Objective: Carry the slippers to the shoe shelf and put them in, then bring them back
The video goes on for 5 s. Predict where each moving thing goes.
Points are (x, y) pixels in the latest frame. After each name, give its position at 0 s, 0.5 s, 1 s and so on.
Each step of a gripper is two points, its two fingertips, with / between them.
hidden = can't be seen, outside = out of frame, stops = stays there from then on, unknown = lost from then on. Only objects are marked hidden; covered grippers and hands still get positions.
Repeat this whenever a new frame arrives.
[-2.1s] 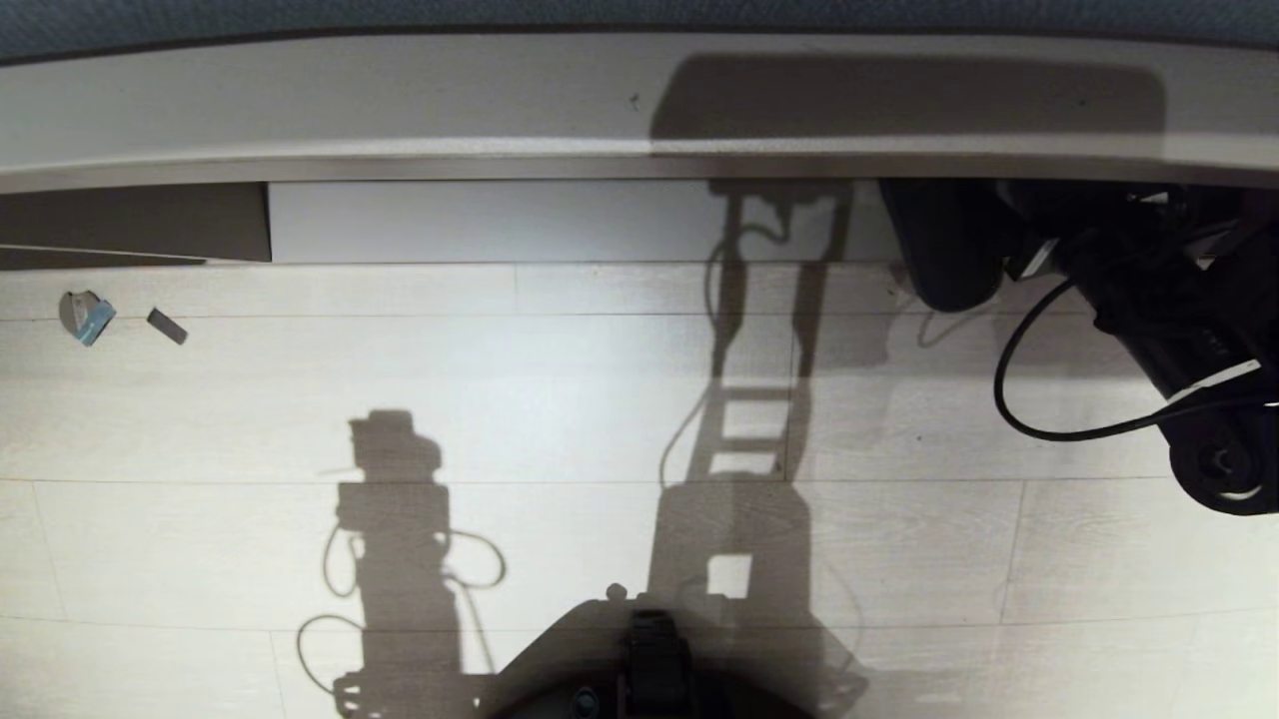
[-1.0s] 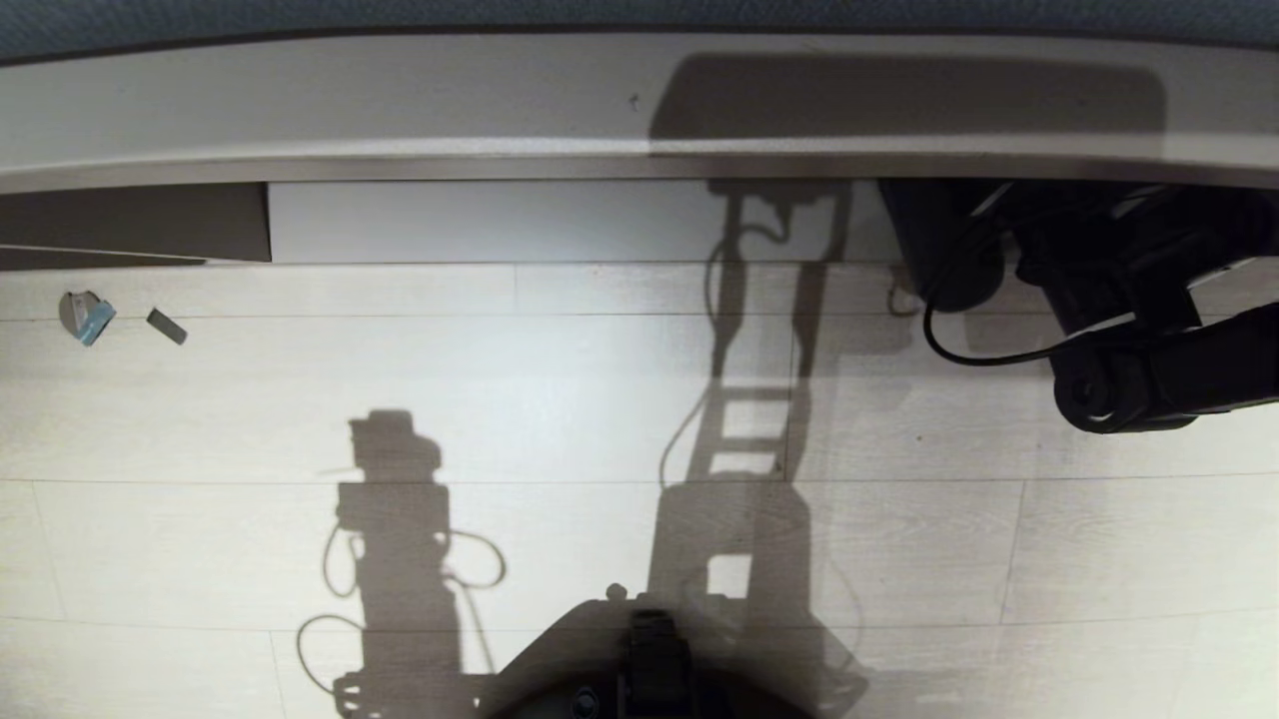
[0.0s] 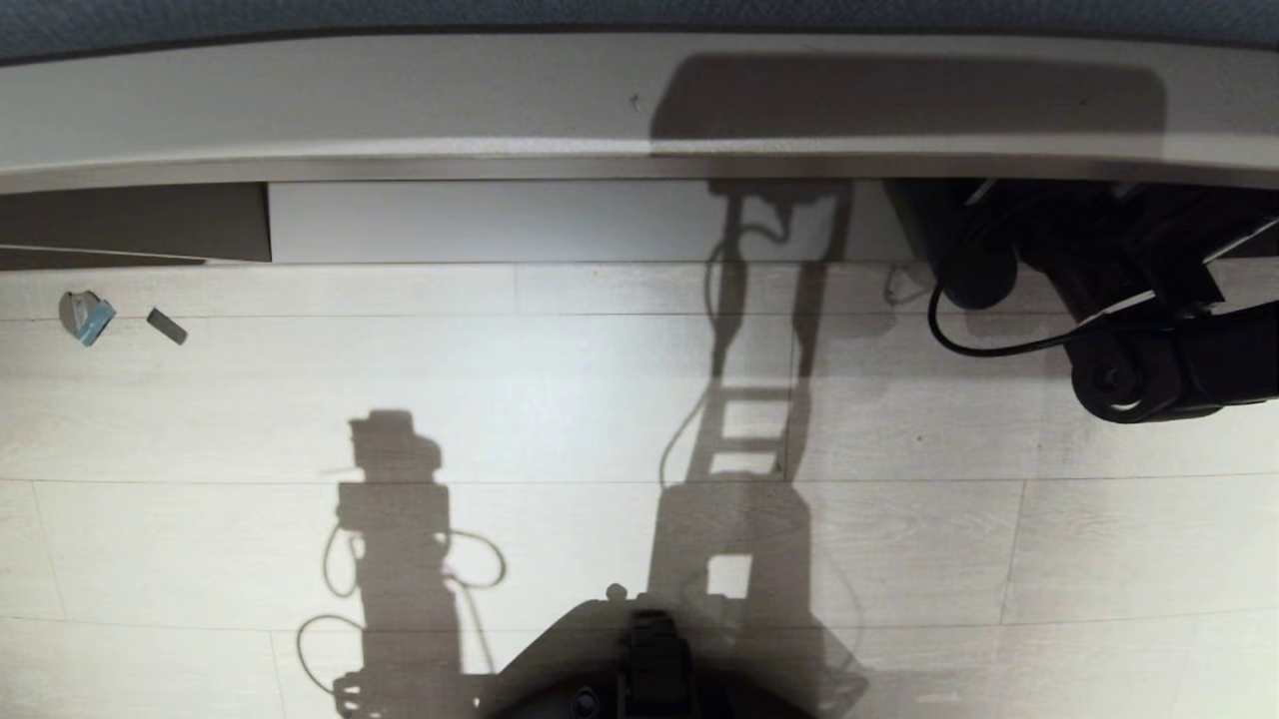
dark grey slipper: (933, 202) (926, 300) (993, 433) (1072, 507) (1150, 580) (1222, 656) (1193, 682) stops
dark grey slipper: (1035, 186) (1044, 267) (1121, 382) (1174, 435) (1226, 489) (1274, 547) (1266, 622) stops
robot's right gripper: (986, 99)/(990, 99) (970, 233)/(974, 232) (1025, 362)/(1029, 361) (1099, 446)/(1104, 445) outside outside outside stops

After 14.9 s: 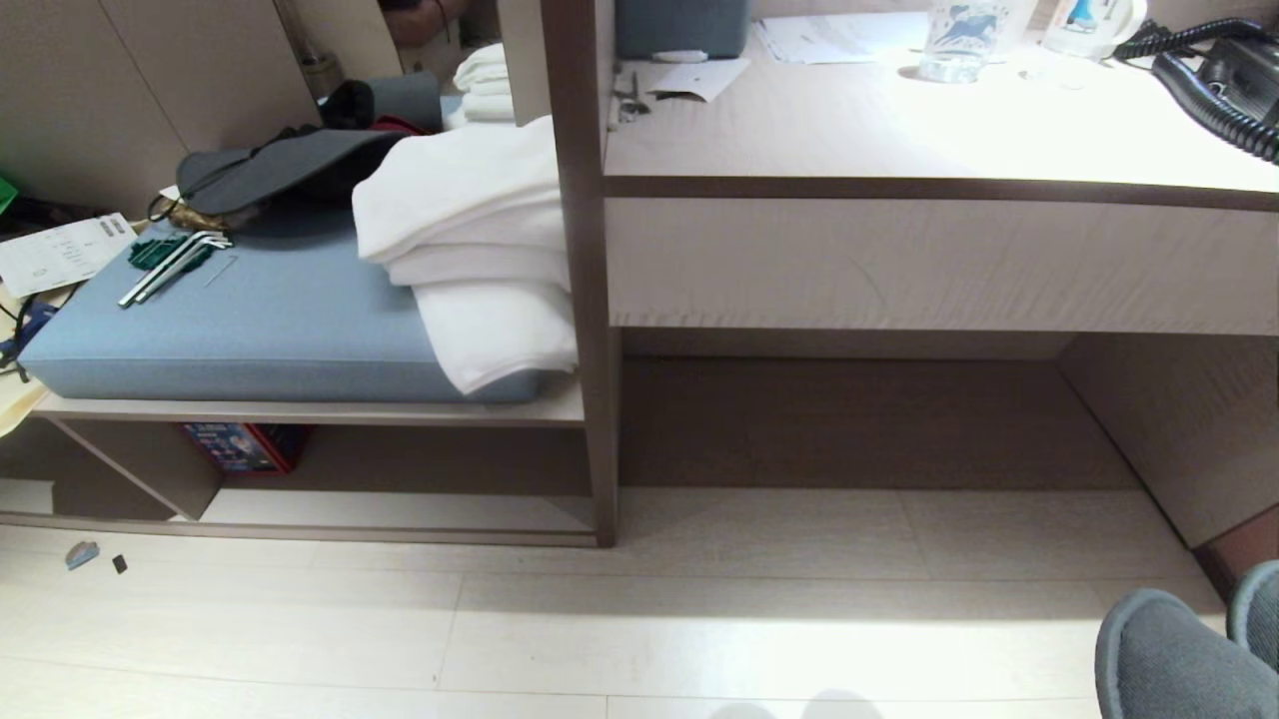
dark grey slipper: (1191, 685) (1191, 685) (1191, 685) (1189, 685) (1189, 685) (1189, 683) (1188, 683) (1188, 683) (1195, 678) (1215, 666) (1136, 552)
dark grey slipper: (1267, 633) (1267, 633) (1267, 633) (1265, 633) (1265, 633) (1265, 631) (1265, 631) (1265, 631) (1267, 612) (1270, 565) (1221, 480)
robot's right gripper: outside outside outside outside outside outside outside outside outside outside (1227, 480)/(1232, 479)

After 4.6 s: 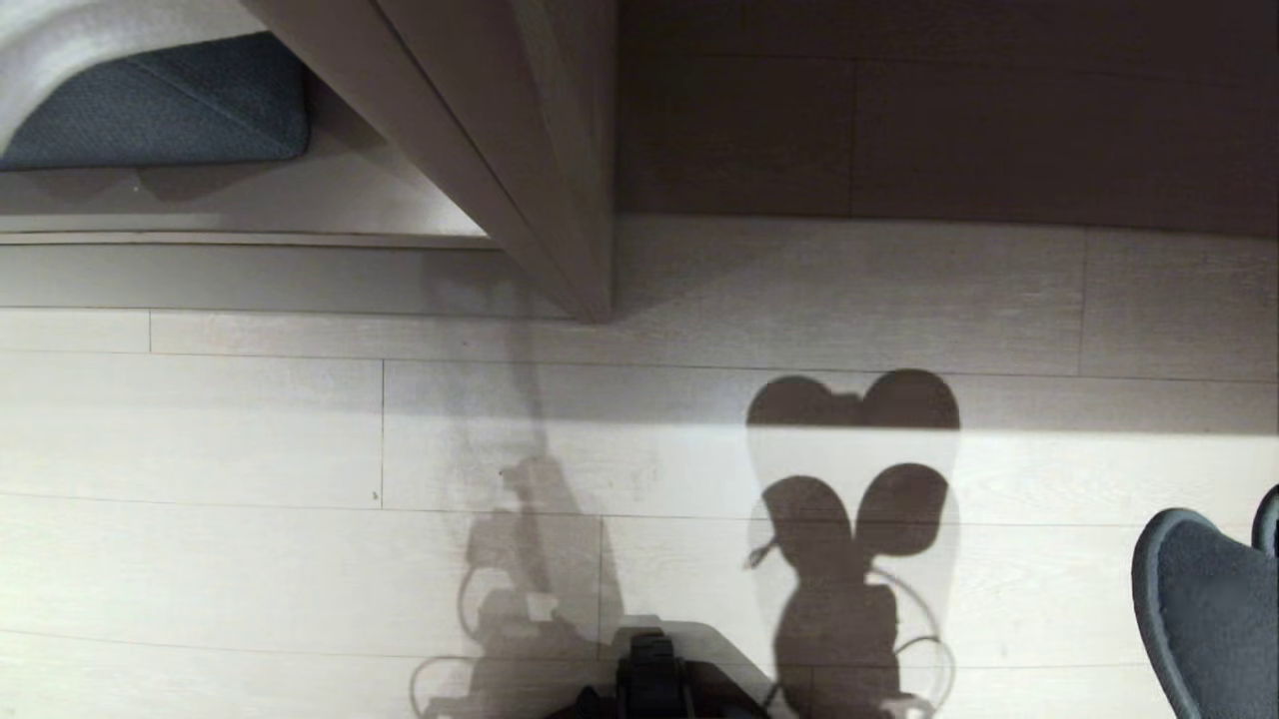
dark grey slipper: (1219, 663) (1116, 524) (1014, 434) (954, 405) (921, 400) (889, 404) (863, 417) stops
dark grey slipper: (1271, 555) (1208, 461) (1128, 409) (1064, 395) (1017, 391) (979, 394) (955, 403) stops
robot's right gripper: outside (1172, 440)/(1177, 440) (1030, 365)/(1034, 365) (980, 371)/(984, 371) (950, 361)/(953, 362) (921, 377)/(956, 376) (893, 441)/(956, 438) (893, 454)/(968, 448) (939, 388)/(991, 388) (910, 340)/(912, 340) (852, 360)/(854, 360)

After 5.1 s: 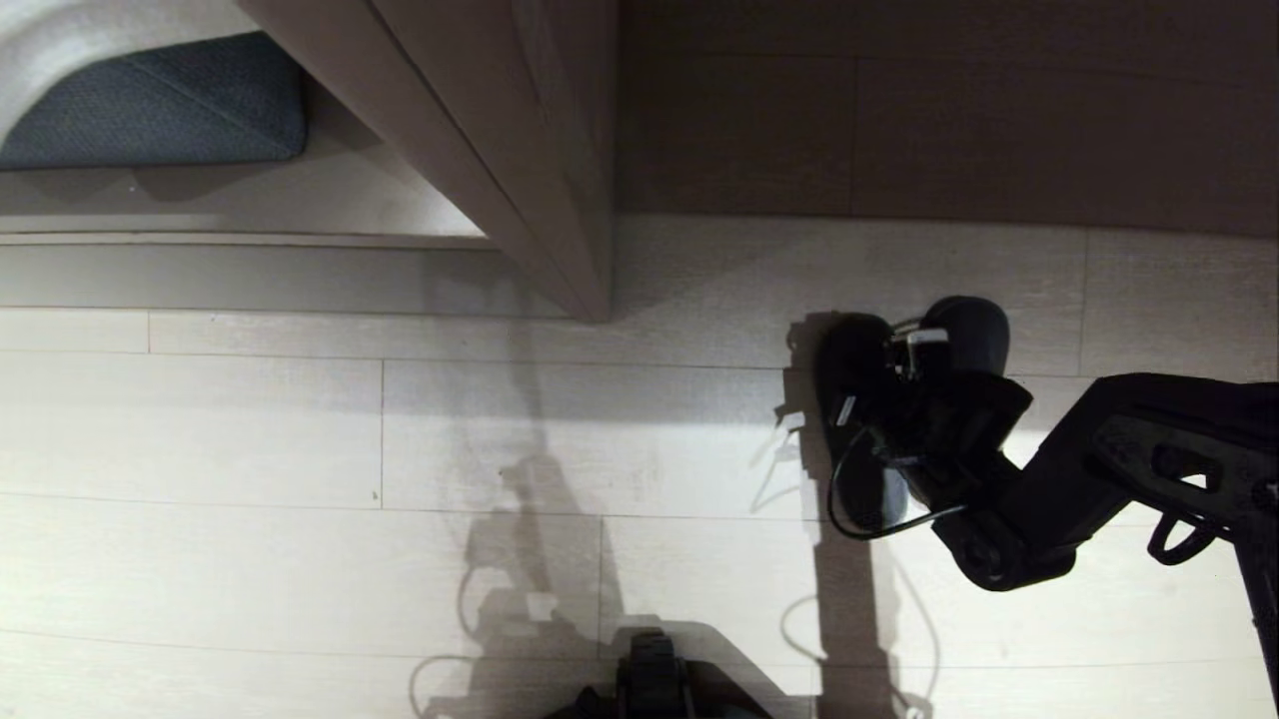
robot's right gripper: (848, 361)/(851, 360) (853, 341)/(855, 341) (862, 331)/(864, 331) (849, 307)/(851, 307) (825, 381)/(827, 381) (827, 422)/(829, 421) (871, 421)/(873, 421) (896, 411)/(899, 410) (917, 411)/(919, 411) (938, 422)/(940, 422) (958, 427)/(960, 427)

